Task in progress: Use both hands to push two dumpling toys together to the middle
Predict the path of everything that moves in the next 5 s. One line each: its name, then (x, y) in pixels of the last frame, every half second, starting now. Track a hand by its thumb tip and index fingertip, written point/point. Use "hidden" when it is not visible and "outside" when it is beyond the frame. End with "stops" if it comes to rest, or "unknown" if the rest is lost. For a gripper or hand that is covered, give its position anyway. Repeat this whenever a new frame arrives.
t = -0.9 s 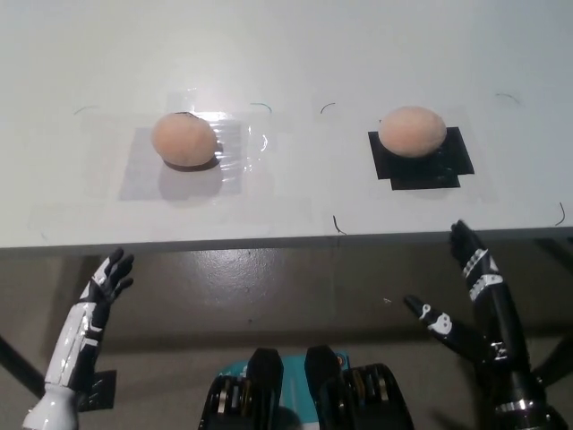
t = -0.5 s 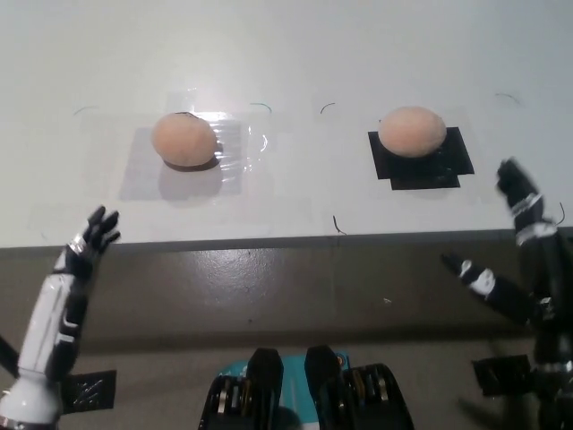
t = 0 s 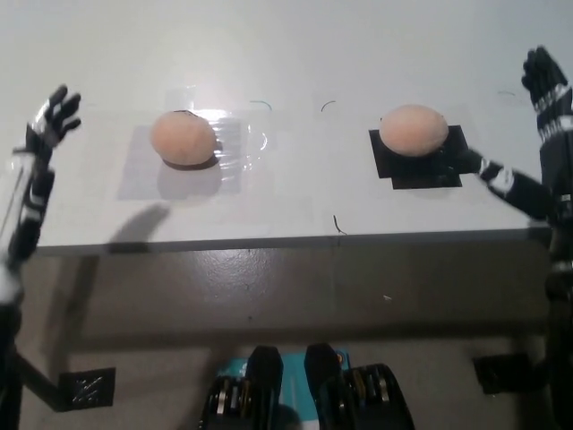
peach plush dumpling toy: (184, 138) (181, 137) (179, 134) (179, 134) (180, 135) (186, 137) (193, 141) (205, 143) (226, 146) (259, 152) (275, 162)
peach plush dumpling toy: (414, 130) (414, 128) (415, 126) (415, 126) (415, 126) (413, 126) (411, 126) (389, 129) (371, 131) (359, 134) (341, 141)
left hand: (47, 172)/(64, 88) (86, 71)/(93, 33) (120, 53)/(117, 42) (143, 69)/(134, 60) (159, 85)/(148, 70) (171, 110)/(161, 92) (182, 128)/(172, 108) (191, 135)/(181, 116) (210, 138)/(201, 120) (248, 138)/(238, 121) (277, 138)/(265, 120)
right hand: (459, 153)/(541, 48) (449, 83)/(517, 12) (437, 58)/(494, 14) (425, 71)/(477, 36) (412, 84)/(464, 48) (397, 98)/(448, 62) (387, 107)/(437, 71) (367, 119)/(415, 85) (351, 128)/(397, 94) (340, 129)/(385, 97) (322, 133)/(365, 101)

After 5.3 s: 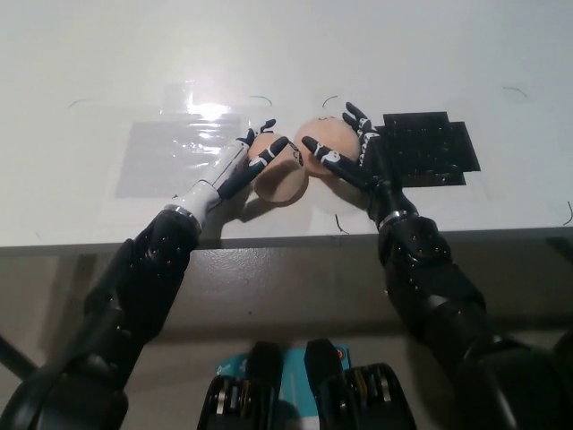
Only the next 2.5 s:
peach plush dumpling toy: (277, 168) (275, 169) (260, 166) stops
left hand: (286, 140)/(274, 121) (287, 141)/(275, 122) (251, 121)/(240, 97) (175, 90)/(173, 48) (139, 188)/(156, 120) (89, 279)/(123, 191)
right hand: (304, 139)/(347, 104) (298, 143)/(341, 106) (329, 121)/(377, 78) (384, 113)/(436, 58) (429, 184)/(486, 106) (463, 264)/(520, 170)

